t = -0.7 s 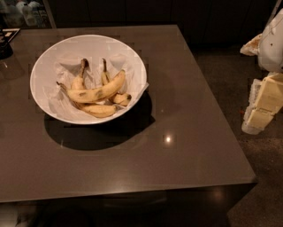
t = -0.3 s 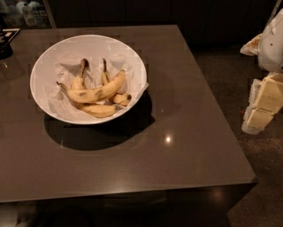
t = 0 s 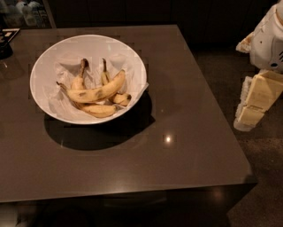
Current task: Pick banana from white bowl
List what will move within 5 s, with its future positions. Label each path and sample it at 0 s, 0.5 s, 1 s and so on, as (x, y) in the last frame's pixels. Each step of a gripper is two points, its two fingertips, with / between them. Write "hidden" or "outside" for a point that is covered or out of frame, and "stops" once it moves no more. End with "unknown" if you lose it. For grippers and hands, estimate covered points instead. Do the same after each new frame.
robot gripper with beige fingers: (242, 128)/(238, 48) (215, 119)/(212, 44) (196, 113)/(192, 40) (180, 108)/(176, 36) (157, 103)/(150, 33) (133, 100)/(123, 33) (120, 102)/(108, 40) (111, 102)/(99, 45) (107, 102)/(95, 48) (106, 104)/(93, 53) (107, 107)/(95, 63)

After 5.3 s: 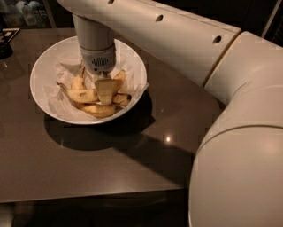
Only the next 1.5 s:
spotted yellow banana: (96, 92) (97, 93) (101, 91) (104, 89)
robot gripper with beige fingers: (106, 105)/(98, 80) (107, 105)/(101, 88) (110, 102)/(106, 87) (114, 99)/(110, 84)

